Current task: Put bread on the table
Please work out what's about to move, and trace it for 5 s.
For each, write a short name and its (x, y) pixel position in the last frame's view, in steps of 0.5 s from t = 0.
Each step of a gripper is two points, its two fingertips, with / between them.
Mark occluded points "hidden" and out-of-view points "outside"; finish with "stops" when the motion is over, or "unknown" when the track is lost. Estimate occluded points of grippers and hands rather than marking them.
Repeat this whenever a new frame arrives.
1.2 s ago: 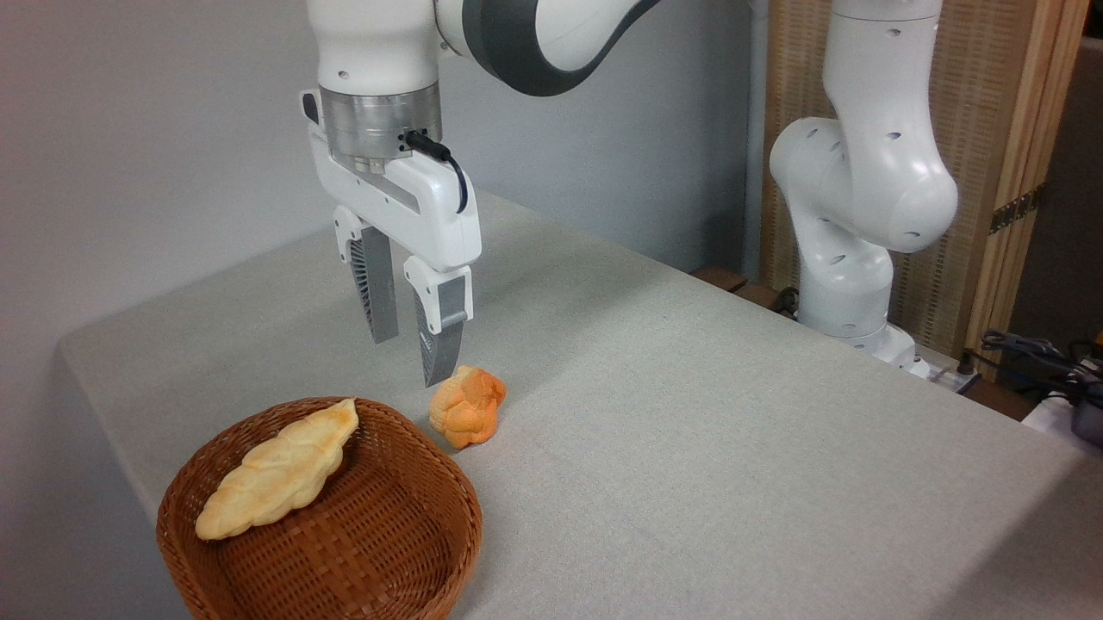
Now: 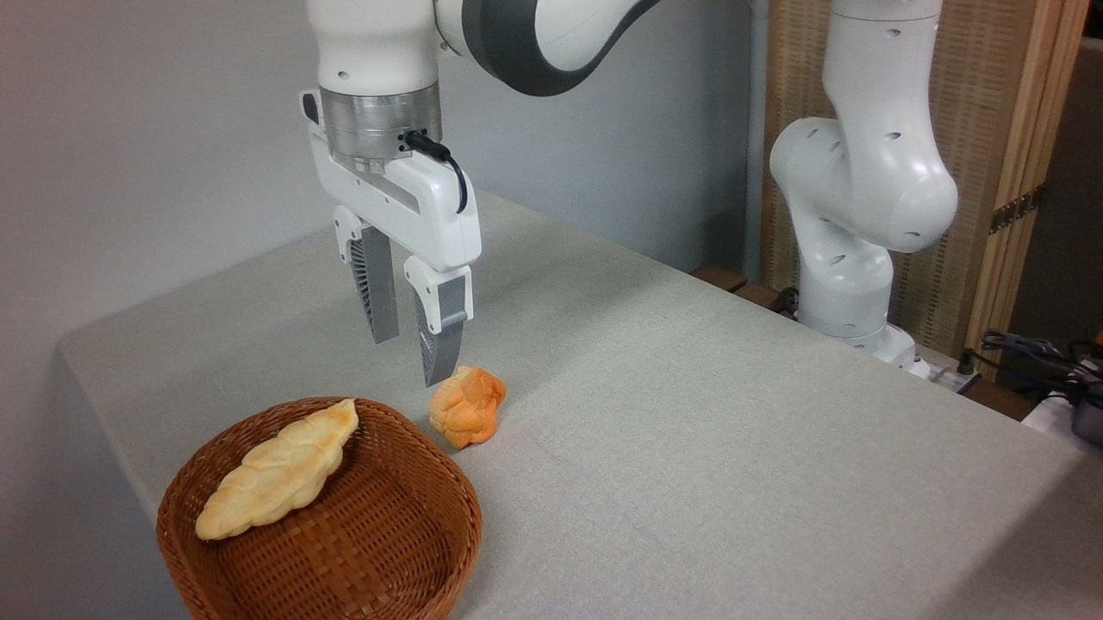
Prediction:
long braided bread: (278, 472) (278, 472) (278, 472) (278, 472) (278, 472) (278, 472) (278, 472) (278, 472) (276, 473) (282, 452) (355, 425)
robot gripper: (384, 339)/(436, 382) (384, 339)/(436, 382) (384, 339)/(436, 382) (351, 367)/(405, 411) (295, 413)/(355, 457) (262, 443)/(323, 488) (261, 447)/(321, 493) (260, 451)/(320, 499) (262, 458)/(308, 495) (274, 437)/(308, 465) (349, 406)/(382, 433)

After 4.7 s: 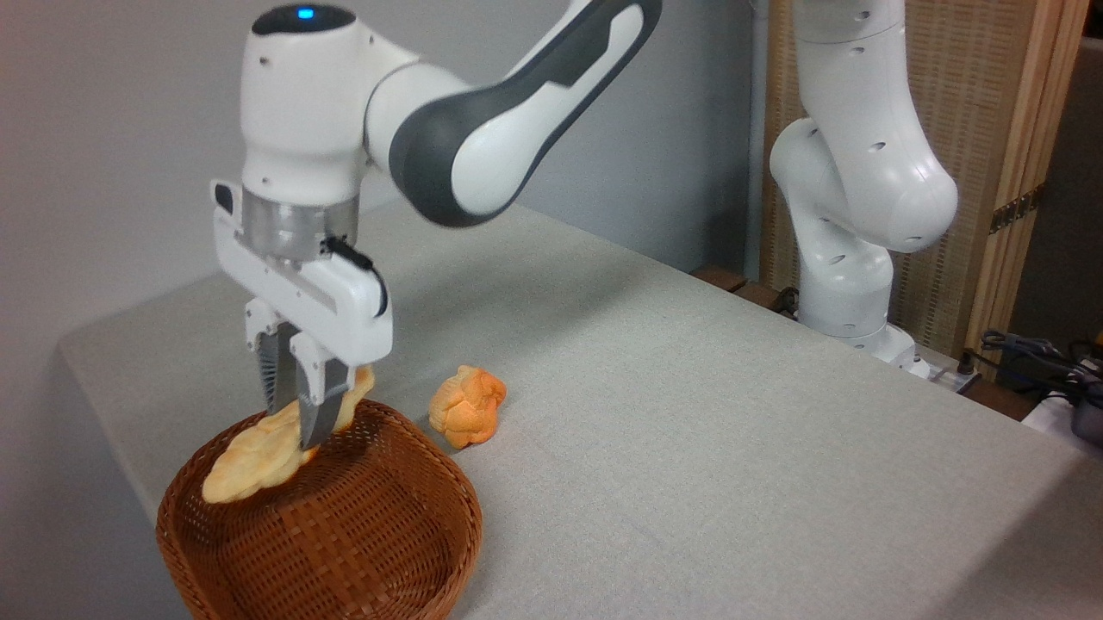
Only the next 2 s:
long braided bread: (286, 437) (402, 417) (517, 396) (512, 396) (577, 443)
robot gripper: (281, 420)/(312, 448) (394, 396)/(428, 424) (507, 372)/(545, 400) (495, 367)/(550, 410) (491, 367)/(555, 413)

